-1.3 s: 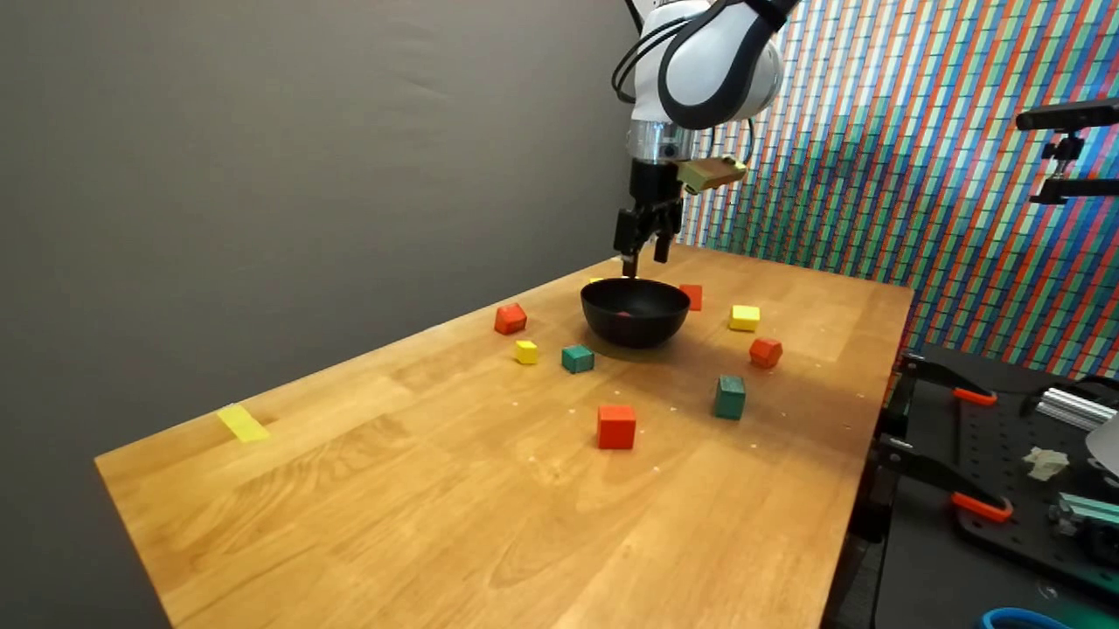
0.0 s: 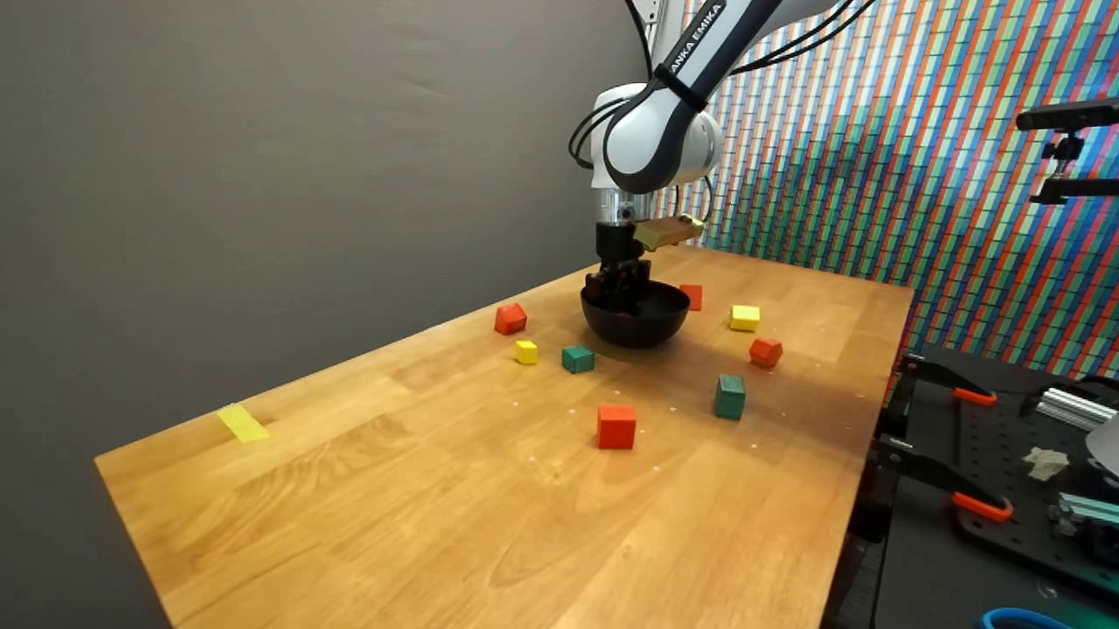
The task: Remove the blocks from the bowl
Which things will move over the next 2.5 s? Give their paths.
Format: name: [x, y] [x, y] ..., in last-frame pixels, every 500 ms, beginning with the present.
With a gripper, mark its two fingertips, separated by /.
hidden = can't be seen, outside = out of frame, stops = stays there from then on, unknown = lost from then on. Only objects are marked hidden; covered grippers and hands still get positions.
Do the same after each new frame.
small red block: [622, 320] [616, 309] [583, 262] [564, 256] [561, 287] [559, 304]
gripper: [630, 323]/[609, 334] [620, 321]/[610, 326] [584, 251]/[574, 258] [564, 261]/[554, 267] [559, 284]/[550, 290] [564, 268]/[542, 284]

